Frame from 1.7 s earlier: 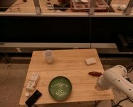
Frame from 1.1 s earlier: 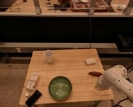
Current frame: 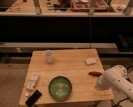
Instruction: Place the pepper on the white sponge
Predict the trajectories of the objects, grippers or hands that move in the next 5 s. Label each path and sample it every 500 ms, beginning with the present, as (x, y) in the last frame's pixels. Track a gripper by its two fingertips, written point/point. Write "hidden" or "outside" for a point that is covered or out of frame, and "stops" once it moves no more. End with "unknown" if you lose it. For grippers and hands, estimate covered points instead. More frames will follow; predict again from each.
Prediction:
robot's right gripper: (97, 89)/(96, 88) (98, 85)/(96, 84) (99, 81)/(97, 80) (101, 77)/(97, 74) (106, 77)/(96, 69) (106, 78)/(95, 67) (106, 78)/(95, 67) (104, 80)/(95, 69) (101, 79)/(94, 67) (100, 77)/(94, 66) (100, 78)/(94, 67)

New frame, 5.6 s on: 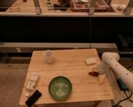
dark red pepper: (96, 74) (96, 74) (96, 74) (95, 74) (95, 74) (95, 74) (95, 74) (95, 74) (95, 73) (95, 72) (96, 70)
robot's right gripper: (98, 82)/(92, 70) (98, 82)/(92, 71) (100, 82)/(94, 70) (100, 80)/(94, 69) (98, 77)/(95, 71) (98, 77)/(95, 72) (98, 77)/(95, 71) (98, 76)/(95, 71) (97, 73)/(96, 71) (97, 73)/(96, 71) (97, 72)/(96, 70)

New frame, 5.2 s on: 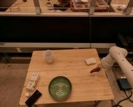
dark red pepper: (96, 70) (97, 65) (96, 62) (94, 59) (93, 59) (92, 58) (92, 58) (91, 58) (91, 58) (91, 59) (90, 60)
robot's right gripper: (98, 71)/(97, 69) (98, 67)/(97, 65) (97, 63)/(96, 61) (95, 61)/(94, 59) (94, 61)/(93, 59) (93, 60)/(92, 59) (92, 60)/(91, 58) (91, 60)/(91, 58) (91, 60)/(90, 58) (92, 62)/(89, 57) (94, 64)/(89, 54)

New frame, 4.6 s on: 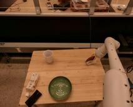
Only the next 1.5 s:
dark red pepper: (91, 59) (90, 60) (90, 65) (91, 74)
robot's right gripper: (93, 63)/(89, 56) (94, 64)/(89, 54) (95, 63)/(89, 52) (96, 62)/(90, 52)

